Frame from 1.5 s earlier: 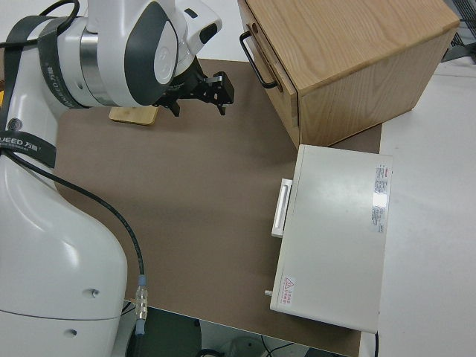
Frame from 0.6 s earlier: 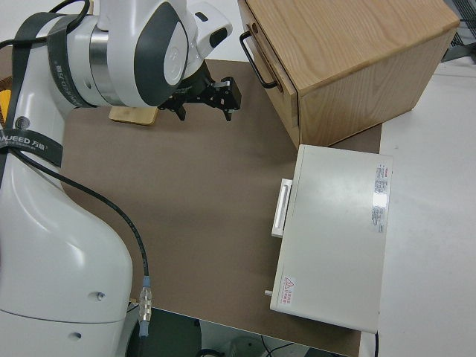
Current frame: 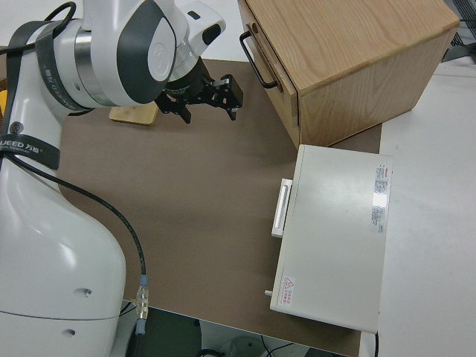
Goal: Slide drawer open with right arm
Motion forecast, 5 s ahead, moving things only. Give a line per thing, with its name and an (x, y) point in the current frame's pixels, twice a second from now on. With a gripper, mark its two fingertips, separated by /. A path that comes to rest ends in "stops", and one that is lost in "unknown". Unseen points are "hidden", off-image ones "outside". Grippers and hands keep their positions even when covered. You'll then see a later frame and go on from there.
black two-finger gripper: (234, 120)/(188, 123) (229, 104)/(191, 116) (224, 88)/(193, 110) (225, 71)/(204, 98) (227, 54)/(214, 85) (227, 41)/(223, 75) (226, 43)/(225, 74) (225, 46)/(227, 73) (228, 46)/(232, 70) (237, 43)/(242, 65) (247, 40)/(251, 61)

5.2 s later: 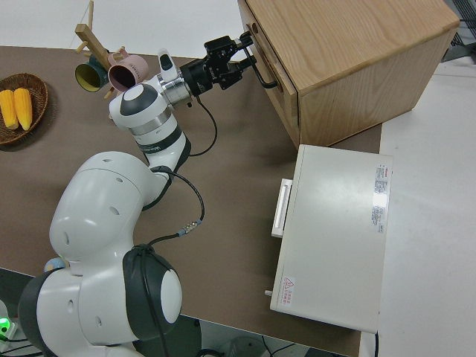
wooden drawer with black handle: (313, 47) (310, 48) (306, 49) (292, 55) (271, 64) (249, 74) (234, 81) (229, 84) (227, 86) stops
small green packet: hidden hidden (283, 72) (270, 78) (250, 87) (228, 97) (212, 104) (207, 107) (204, 109) (201, 110) (201, 111)
black two-finger gripper: (251, 39)/(255, 59) (249, 44)/(253, 58) (248, 49)/(250, 57) (234, 58)/(236, 63) (211, 69)/(213, 74) (189, 80)/(191, 85) (174, 87)/(175, 92) (167, 89)/(170, 95) (161, 87)/(167, 100) (154, 85)/(164, 104) (141, 87)/(153, 109)

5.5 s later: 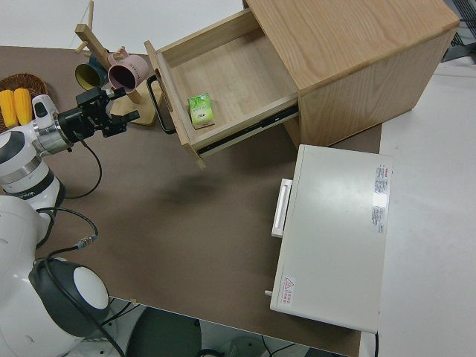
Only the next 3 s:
black two-finger gripper: (125, 91)/(138, 115) (123, 94)/(122, 113) (120, 97)/(106, 112) (143, 99)/(117, 106) (165, 100)/(128, 99) (187, 104)/(144, 96) (212, 111)/(168, 100)

